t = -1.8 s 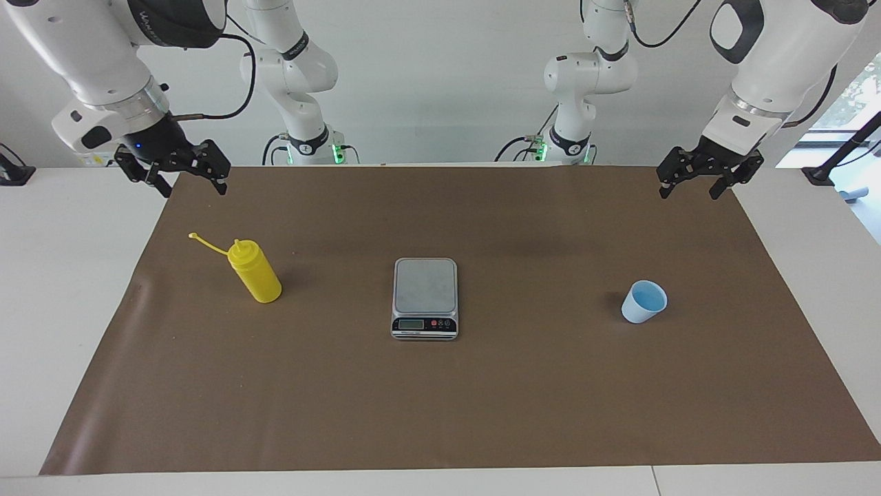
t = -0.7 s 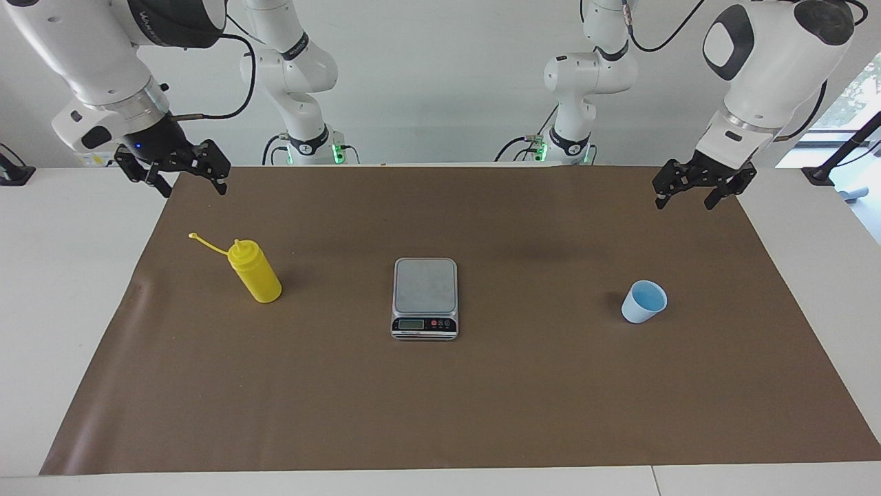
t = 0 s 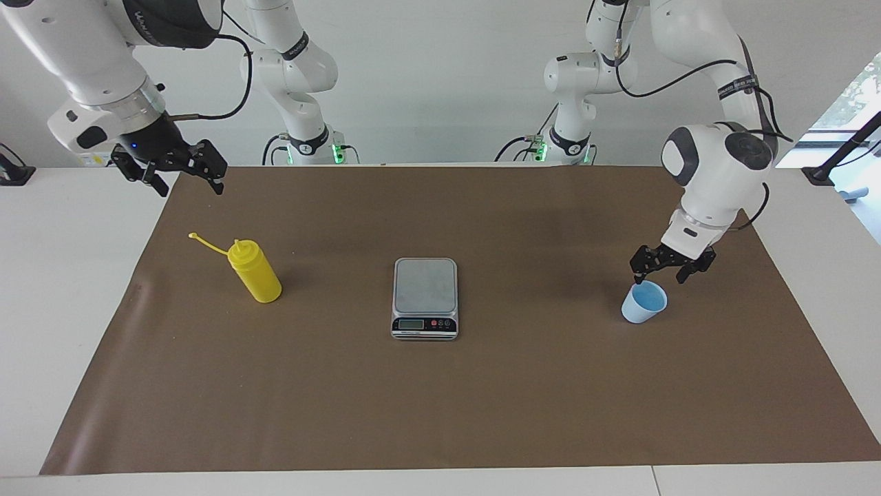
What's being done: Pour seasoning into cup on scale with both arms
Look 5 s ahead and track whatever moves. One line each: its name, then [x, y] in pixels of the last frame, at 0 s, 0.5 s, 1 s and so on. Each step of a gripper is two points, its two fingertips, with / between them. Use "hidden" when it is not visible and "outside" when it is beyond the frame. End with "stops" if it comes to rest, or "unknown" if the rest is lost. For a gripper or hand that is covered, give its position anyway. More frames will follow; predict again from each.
light blue cup: [643, 302] [643, 302] [643, 295] [593, 280] [494, 259] [445, 266] [427, 275] stops
robot's left gripper: [640, 281]/[679, 280] [644, 306]/[676, 304] [654, 304]/[656, 303] [613, 283]/[615, 283] [500, 261]/[502, 261] [442, 267]/[444, 267] [437, 278]/[439, 278] [436, 280]/[444, 278] [440, 260]/[476, 251] [502, 254]/[541, 247] [596, 259]/[636, 254]
robot's right gripper: [166, 192]/[217, 190] [147, 191]/[182, 199] [117, 212]/[114, 231] [140, 234]/[129, 258] [176, 263]/[163, 290] [191, 266]/[181, 294] [204, 265]/[190, 296] [235, 270]/[223, 302] [249, 266]/[236, 298] [257, 262]/[245, 293] [268, 263]/[256, 294]

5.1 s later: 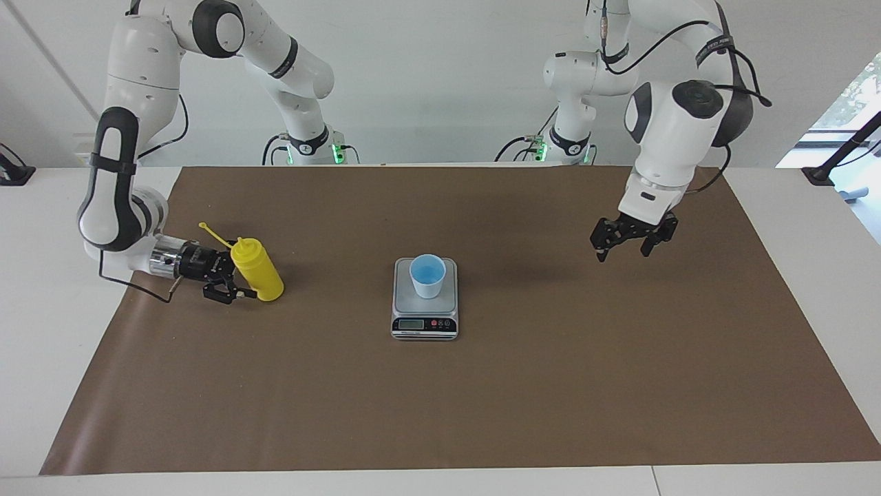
yellow squeeze bottle: [257, 270] [257, 270] [258, 274] [282, 275] [325, 276] [339, 284] [354, 290] [363, 297] stops
robot's left gripper: [608, 257]/[648, 252] [656, 220]/[699, 217] [666, 194]/[711, 192] stops
robot's right gripper: [270, 264]/[258, 294] [273, 268]/[261, 298] [281, 275]/[273, 294] [294, 285]/[287, 303] [332, 283]/[327, 302] [334, 293]/[333, 310] [342, 301]/[348, 318] [348, 308]/[356, 325] [351, 307]/[361, 324] [340, 307]/[350, 324] [347, 305]/[358, 322]

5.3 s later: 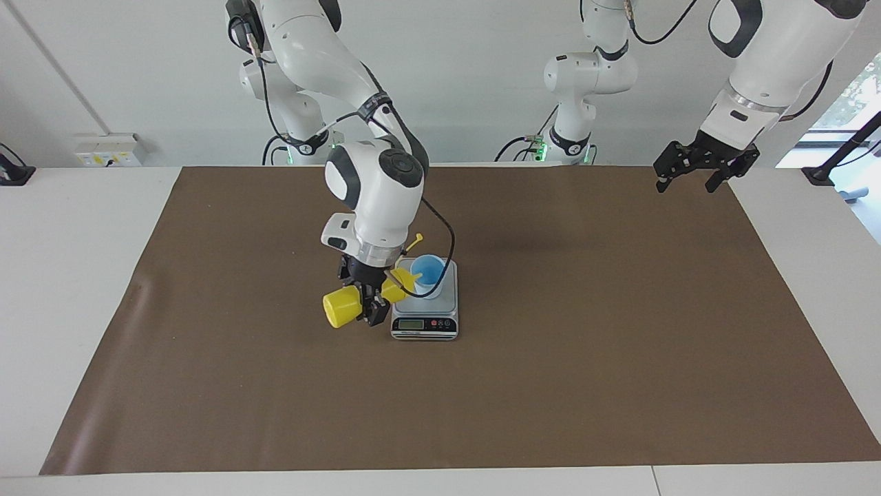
yellow squeeze bottle: [368, 298] [368, 295] [306, 299] [209, 278] [212, 273] [231, 273] [242, 277] [237, 279] stops
robot's right gripper: [349, 304]/[360, 322] [350, 301]/[360, 319] [299, 306]/[298, 328] [234, 288]/[221, 310] [244, 282]/[229, 301] [259, 282]/[245, 298] [269, 286]/[256, 302] [264, 288]/[250, 304] [263, 280]/[239, 308] [247, 274]/[219, 304] [214, 256]/[189, 284]

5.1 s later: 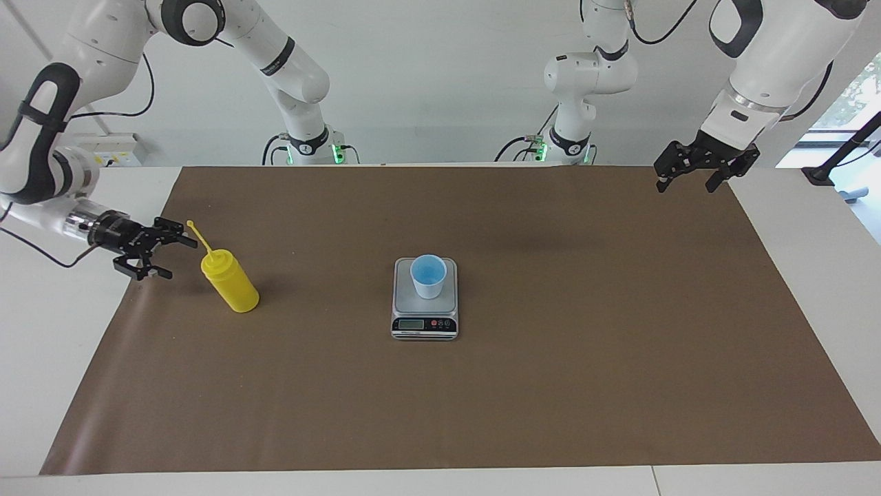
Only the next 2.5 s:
robot's right gripper: [196, 247]/[172, 275] [129, 216]/[115, 241] [150, 196]/[161, 218] [178, 186]/[197, 203] [176, 178]/[218, 188] [162, 195]/[209, 199]

